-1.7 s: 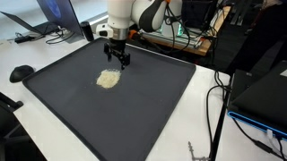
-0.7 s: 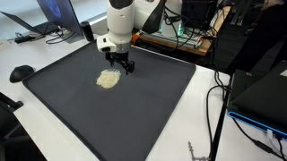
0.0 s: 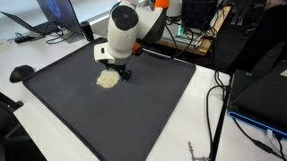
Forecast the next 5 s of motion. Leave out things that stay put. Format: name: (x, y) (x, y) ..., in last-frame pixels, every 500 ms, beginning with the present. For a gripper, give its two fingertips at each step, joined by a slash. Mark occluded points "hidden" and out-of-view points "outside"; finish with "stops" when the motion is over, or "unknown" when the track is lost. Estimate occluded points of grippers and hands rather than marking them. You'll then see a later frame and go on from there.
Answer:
gripper: (109, 69)/(122, 79) (103, 70)/(116, 81) (98, 71)/(112, 83) (91, 72)/(105, 84) (89, 72)/(103, 83) (91, 70)/(104, 80) (97, 67)/(108, 74) (105, 65)/(113, 72) (107, 66)/(115, 72) (110, 69)/(118, 76) (109, 70)/(117, 77)

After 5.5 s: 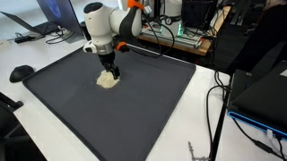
gripper: (109, 72)/(116, 79) (109, 75)/(112, 78) (110, 76)/(110, 77) (110, 76)/(110, 77) (109, 75)/(111, 78) (107, 73)/(114, 79) (108, 69)/(117, 78) (109, 64)/(120, 76) (106, 66)/(118, 78) (103, 69)/(116, 80) (96, 70)/(111, 79)

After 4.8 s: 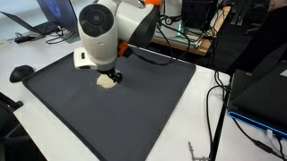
gripper: (99, 70)/(114, 81) (93, 70)/(107, 78) (89, 71)/(101, 76) (87, 72)/(96, 73) (85, 72)/(92, 70) (87, 76)/(93, 73) (92, 76)/(99, 72) (98, 68)/(105, 63) (102, 63)/(110, 59) (106, 61)/(114, 60) (107, 58)/(117, 58)

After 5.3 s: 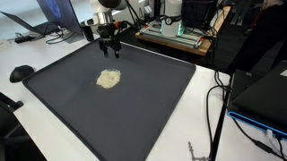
gripper: (108, 58)/(117, 58) (107, 57)/(117, 59) (107, 58)/(119, 60) (105, 57)/(118, 61) (107, 59)/(120, 63) (111, 60)/(124, 65) (111, 58)/(124, 63) (111, 59)/(124, 64) (110, 60)/(122, 65) (110, 60)/(122, 65) (113, 59)/(126, 64)

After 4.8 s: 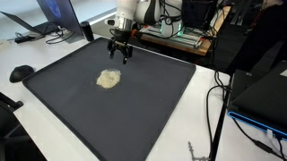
gripper: (112, 59)/(124, 64) (113, 56)/(126, 61) (111, 54)/(126, 61) (115, 61)/(130, 68) (108, 67)/(124, 73) (99, 68)/(116, 72) (97, 71)/(114, 72) (102, 71)/(118, 70) (107, 68)/(122, 64) (107, 68)/(122, 64) (104, 67)/(119, 63)

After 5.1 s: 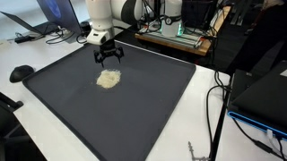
gripper: (104, 67)/(118, 63) (100, 71)/(114, 67) (100, 75)/(115, 71) (101, 75)/(115, 72) (102, 77)/(114, 73) (106, 77)/(110, 75) (107, 76)/(108, 76) (107, 76)/(108, 76) (107, 76)/(108, 76) (105, 78)/(112, 75) (101, 73)/(116, 69)

